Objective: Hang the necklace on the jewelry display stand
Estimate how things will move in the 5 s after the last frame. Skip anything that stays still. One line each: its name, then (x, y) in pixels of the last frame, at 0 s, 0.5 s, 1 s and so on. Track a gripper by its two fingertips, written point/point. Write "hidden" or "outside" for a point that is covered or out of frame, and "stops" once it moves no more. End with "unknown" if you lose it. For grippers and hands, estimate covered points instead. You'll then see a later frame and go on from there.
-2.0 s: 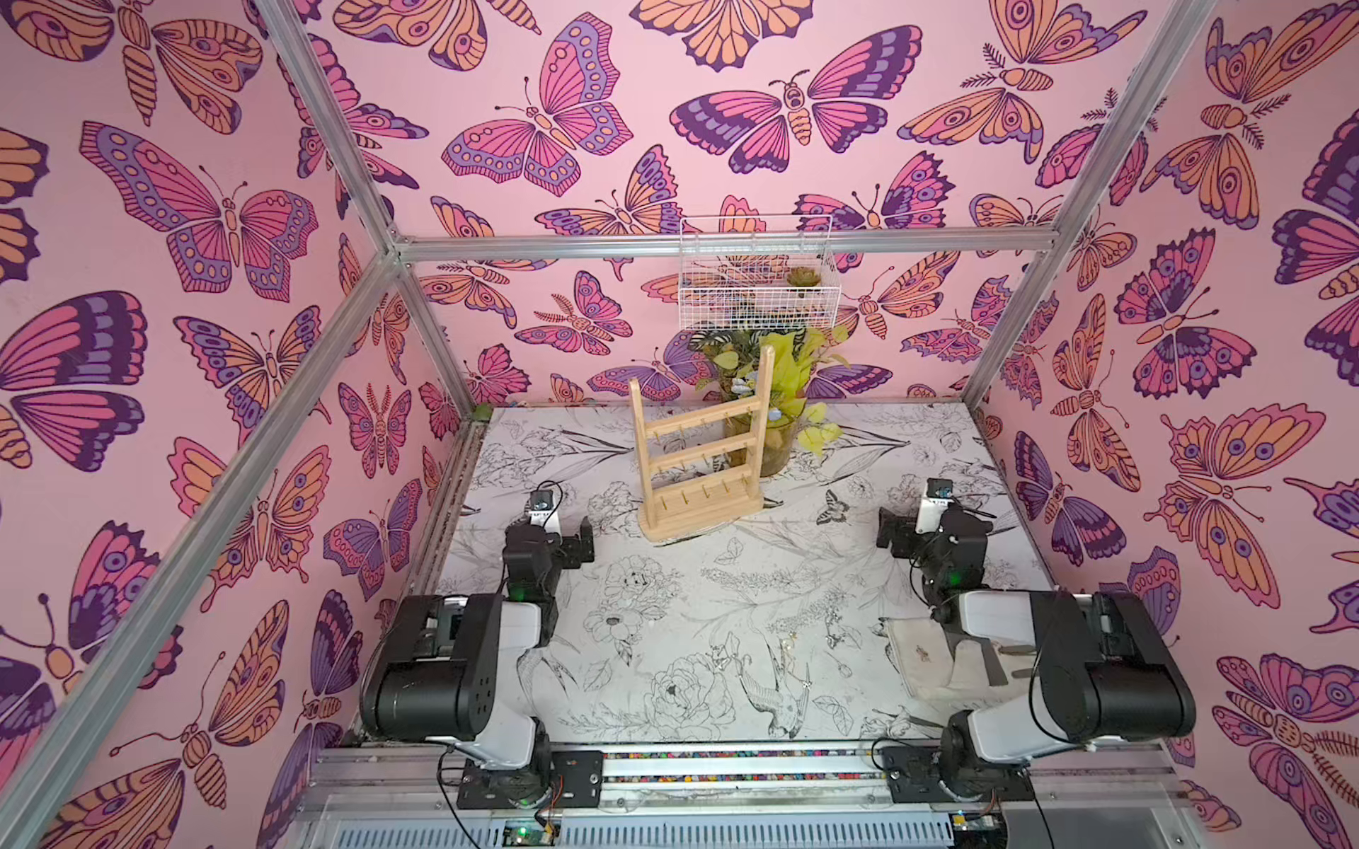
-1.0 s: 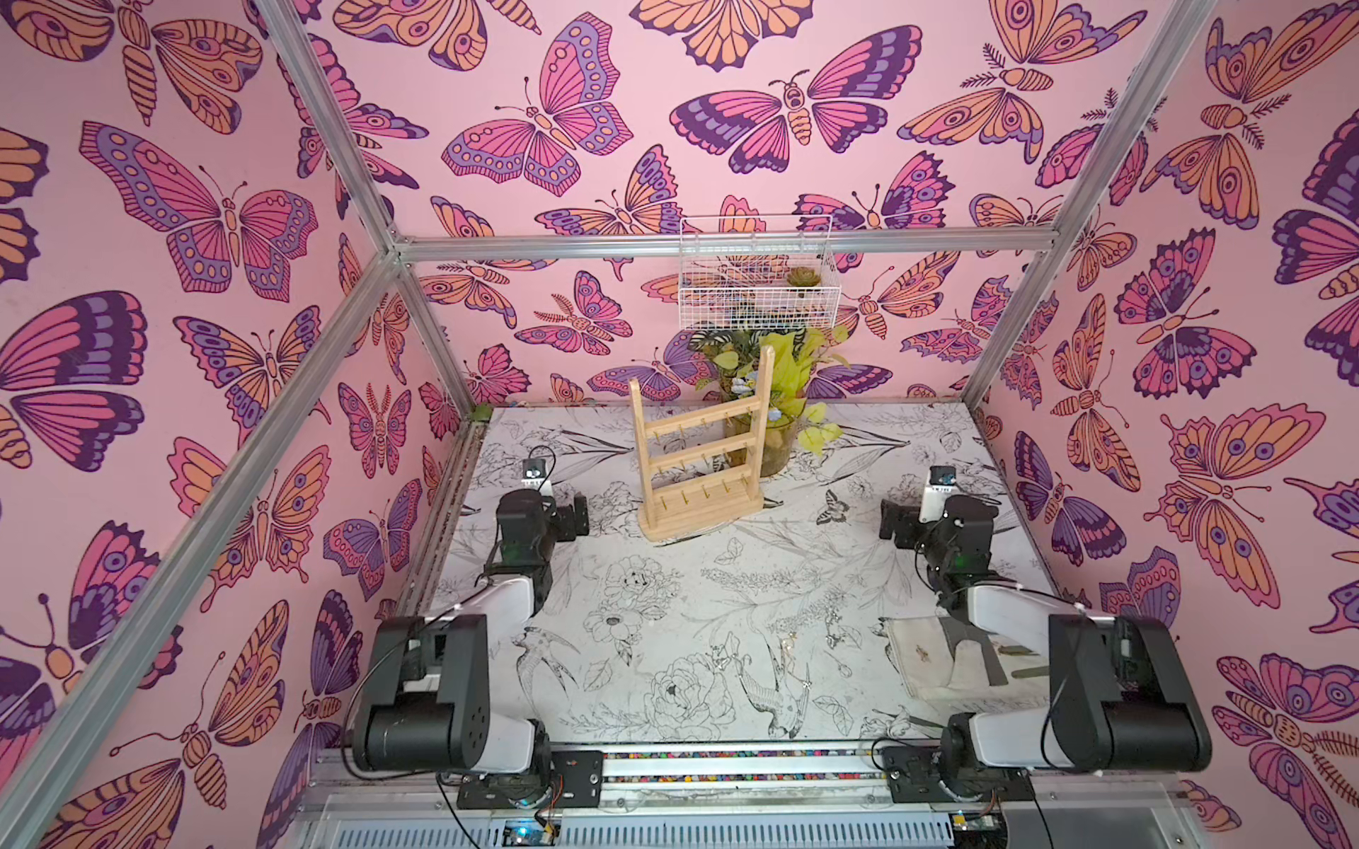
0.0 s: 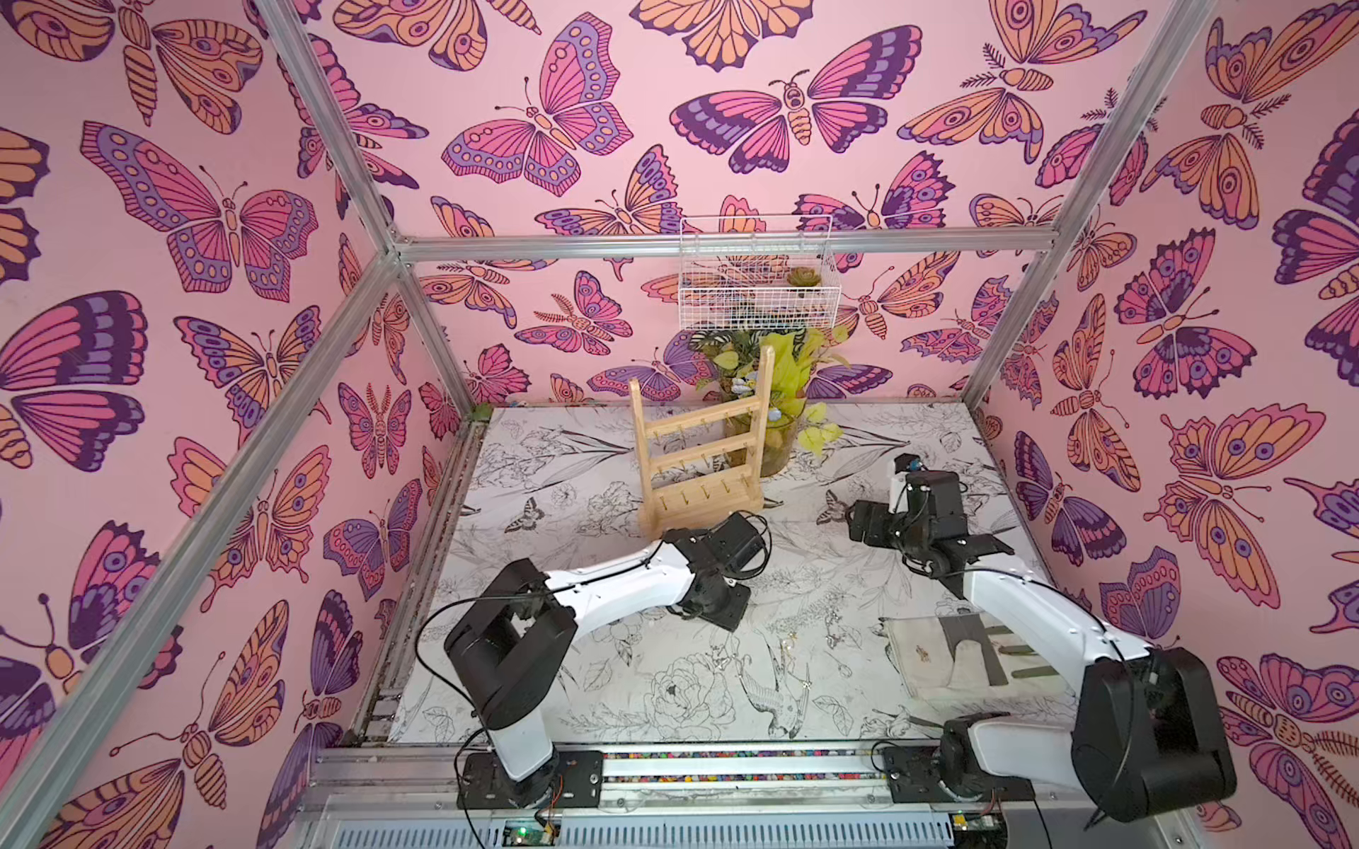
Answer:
robot's left gripper: (714, 608)/(737, 619) (715, 629)/(737, 643) (720, 640)/(735, 651) (718, 646)/(722, 649) (720, 644)/(720, 644) (728, 649)/(737, 655) (731, 652)/(744, 663) (736, 653)/(739, 657) (736, 652)/(737, 653) (740, 637)/(740, 637) (739, 603)/(739, 603)
robot's right gripper: (847, 513)/(888, 519) (844, 518)/(884, 524) (845, 522)/(885, 527) (850, 516)/(891, 521) (837, 519)/(878, 522) (829, 529)/(870, 532) (832, 533)/(875, 536) (833, 532)/(876, 536) (834, 531)/(876, 535) (831, 533)/(872, 536) (793, 550)/(826, 548)

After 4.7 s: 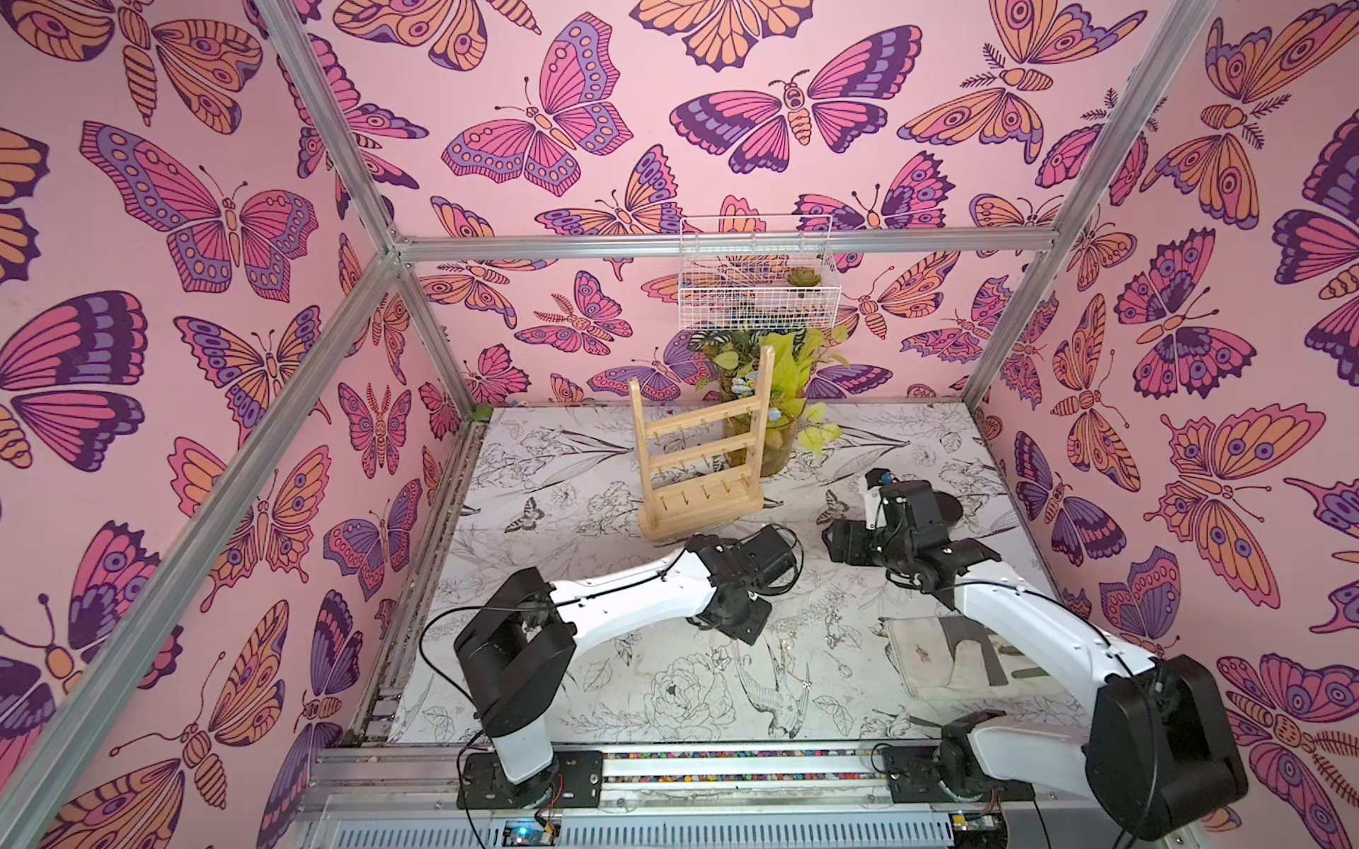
robot's left gripper: (739, 624)/(739, 624) (737, 591)/(737, 591) (748, 549)/(748, 549) (753, 517)/(754, 518) (746, 518)/(747, 518) (741, 513)/(742, 513) (738, 510)/(739, 511) (737, 510)/(737, 510) (732, 512)/(732, 512) (708, 515)/(730, 521) (666, 527)/(700, 534)
robot's right gripper: (823, 535)/(862, 537) (783, 568)/(810, 563) (752, 583)/(766, 562) (741, 579)/(749, 553) (724, 568)/(727, 553) (723, 563)/(725, 554) (723, 566)/(726, 552) (723, 558)/(724, 552) (723, 557)/(723, 557) (715, 558)/(715, 558) (709, 543)/(709, 543)

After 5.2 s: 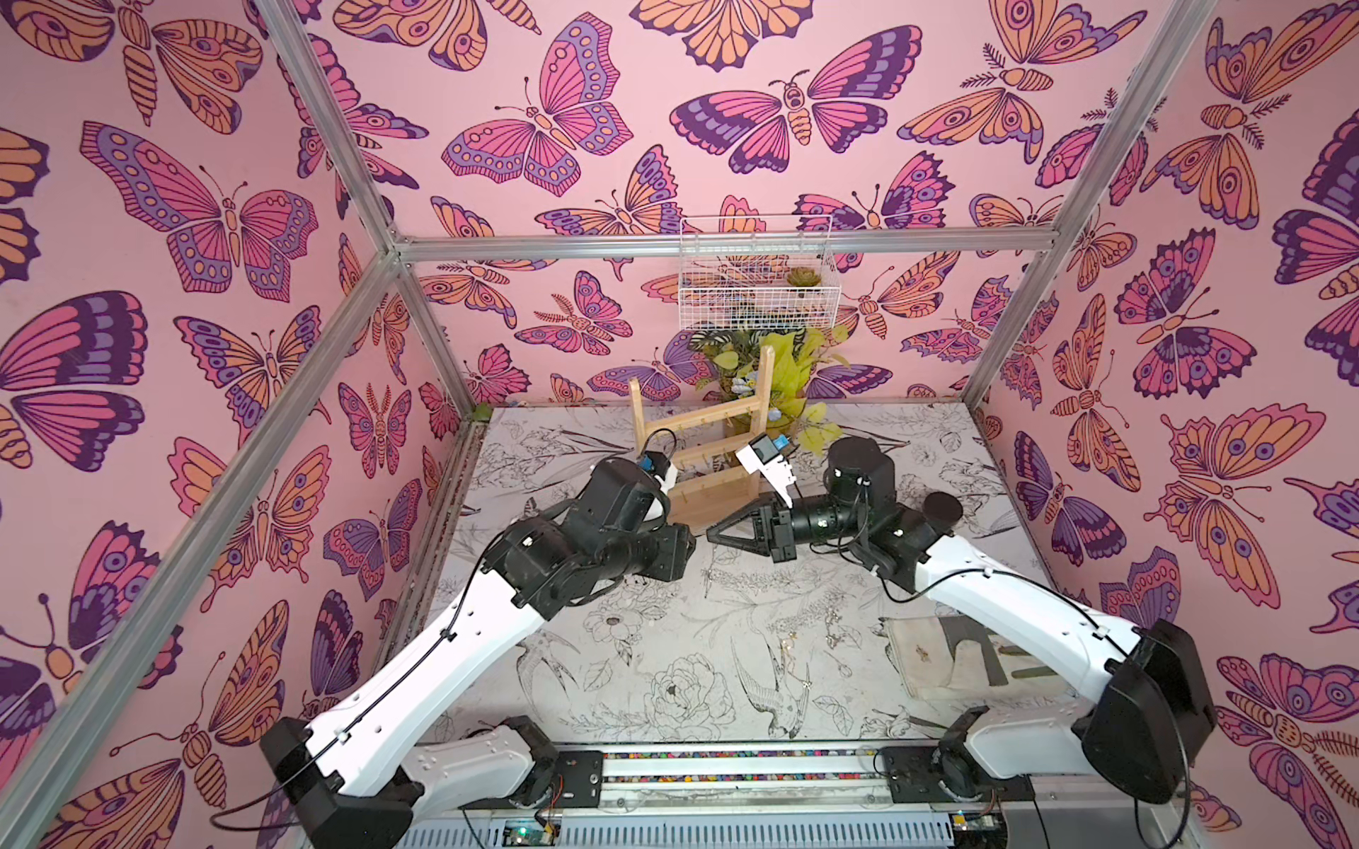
thin chain necklace: (701, 556) (703, 550) (699, 544) (695, 543) (691, 543) (687, 543) (683, 542) (682, 540) (680, 536) (675, 516) (667, 482)
robot's left gripper: (663, 538)/(695, 544) (683, 531)/(710, 541) (690, 520)/(708, 528) (688, 519)/(702, 524) (684, 517)/(697, 522) (678, 516)/(691, 521) (673, 510)/(689, 516) (678, 508)/(686, 511) (681, 506)/(681, 506) (666, 483)/(667, 484) (658, 450)/(658, 450)
robot's right gripper: (709, 536)/(709, 536) (705, 525)/(705, 525) (702, 519)/(702, 519) (698, 520)/(698, 520) (695, 522)/(695, 522) (690, 521)/(690, 521) (683, 520)/(683, 520) (679, 519)/(679, 519) (680, 517)/(680, 517) (676, 491)/(676, 491) (670, 456)/(670, 456)

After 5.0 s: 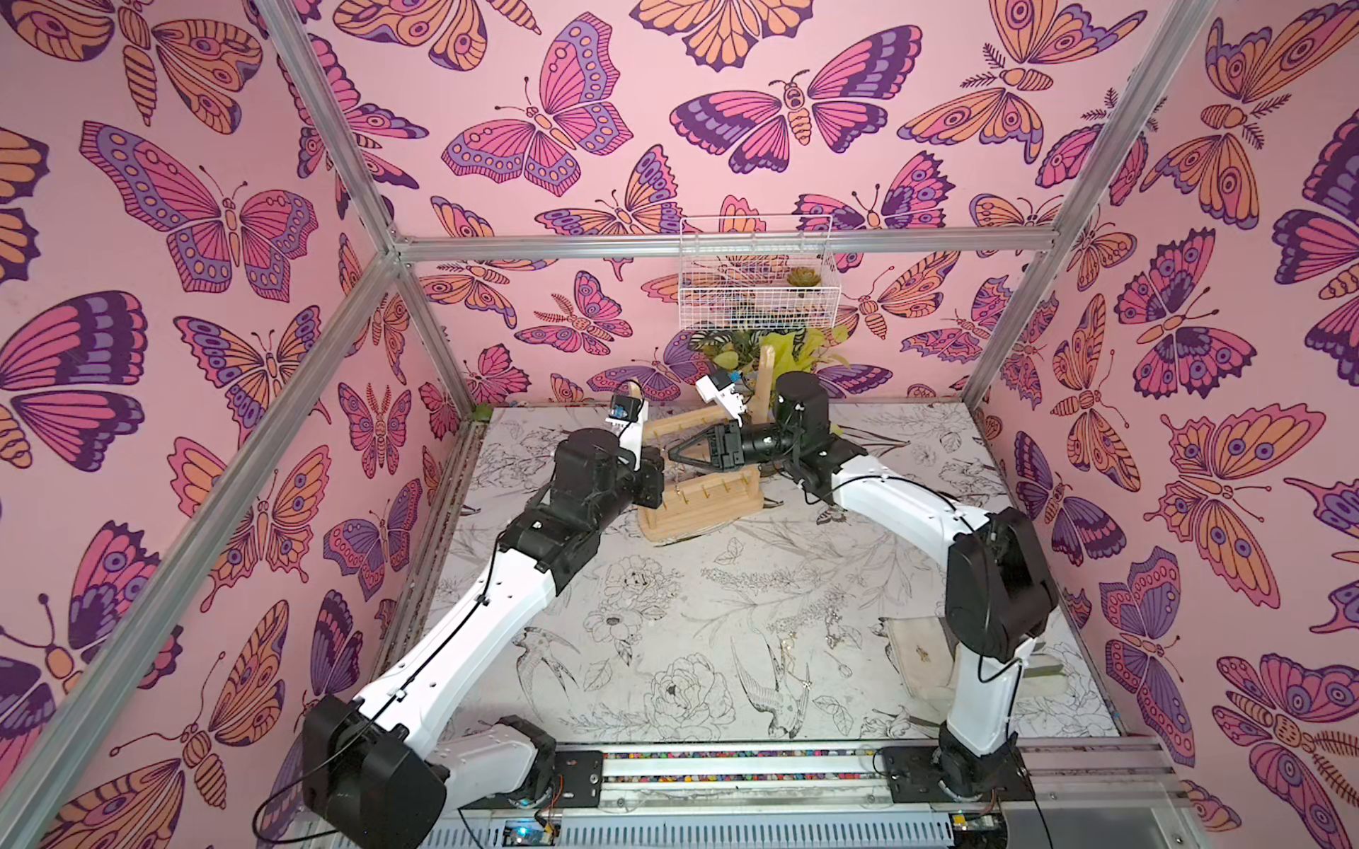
robot's left gripper: (658, 450)/(658, 450) (655, 440)/(656, 440) (652, 435)/(653, 435) (655, 428)/(656, 428) (660, 427)/(661, 427) (662, 428)/(663, 428) (661, 432)/(662, 432) (658, 428)/(659, 429) (659, 428)/(660, 428) (647, 424)/(647, 424) (640, 428)/(640, 428)

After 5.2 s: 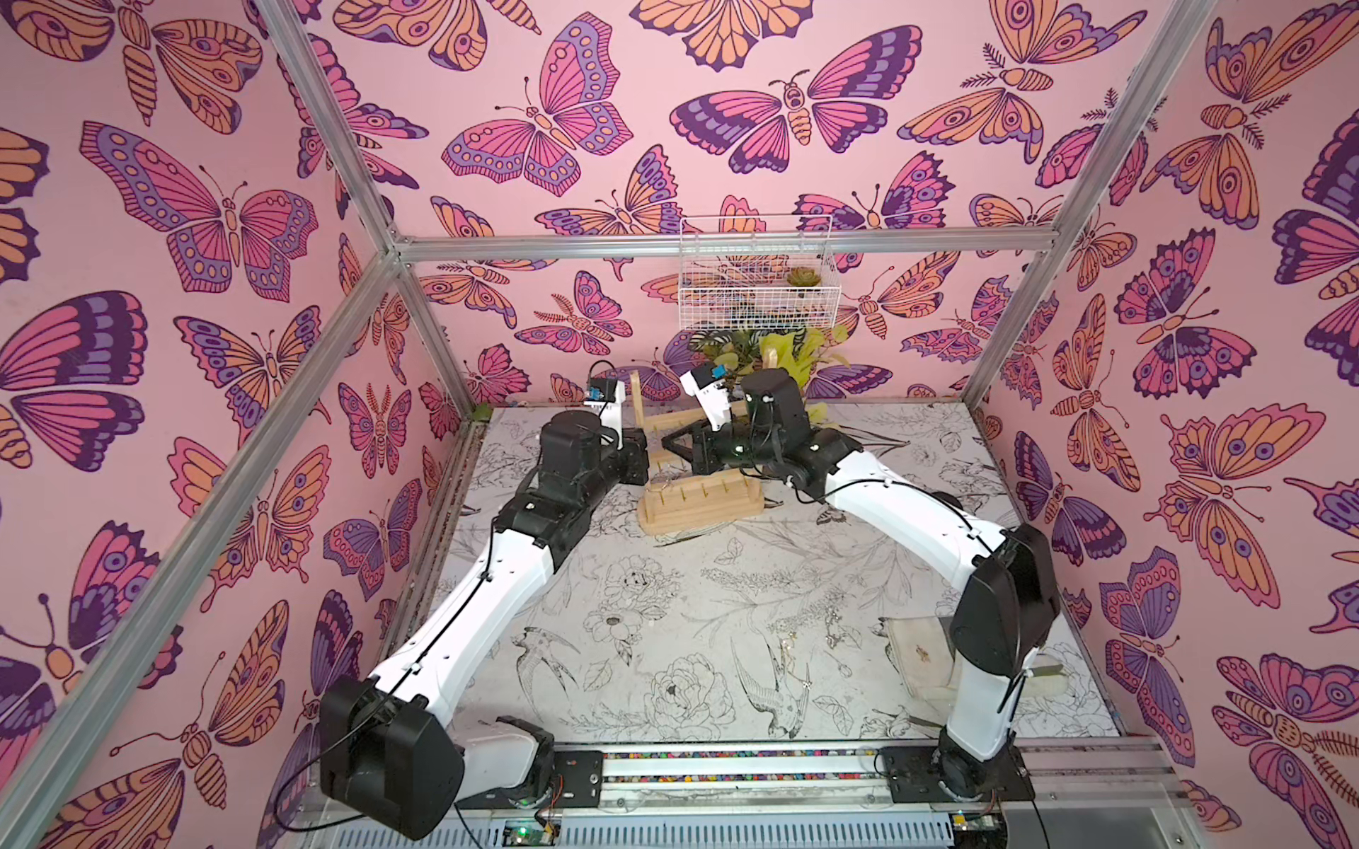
robot's left gripper: (642, 432)/(642, 432) (640, 437)/(641, 437) (638, 430)/(639, 430) (636, 426)/(637, 426) (638, 430)/(639, 430) (643, 435)/(644, 435) (642, 438)/(645, 438) (630, 449)/(643, 448) (621, 508)/(637, 505) (599, 505)/(614, 498) (600, 504)/(614, 498)
robot's right gripper: (663, 442)/(663, 442) (665, 438)/(665, 438) (666, 437)/(667, 437) (668, 432)/(668, 432) (666, 434)/(666, 434) (665, 447)/(670, 444) (684, 464)/(694, 459) (695, 488)/(705, 483) (678, 510)/(687, 504) (664, 504)/(673, 499) (660, 474)/(668, 470)

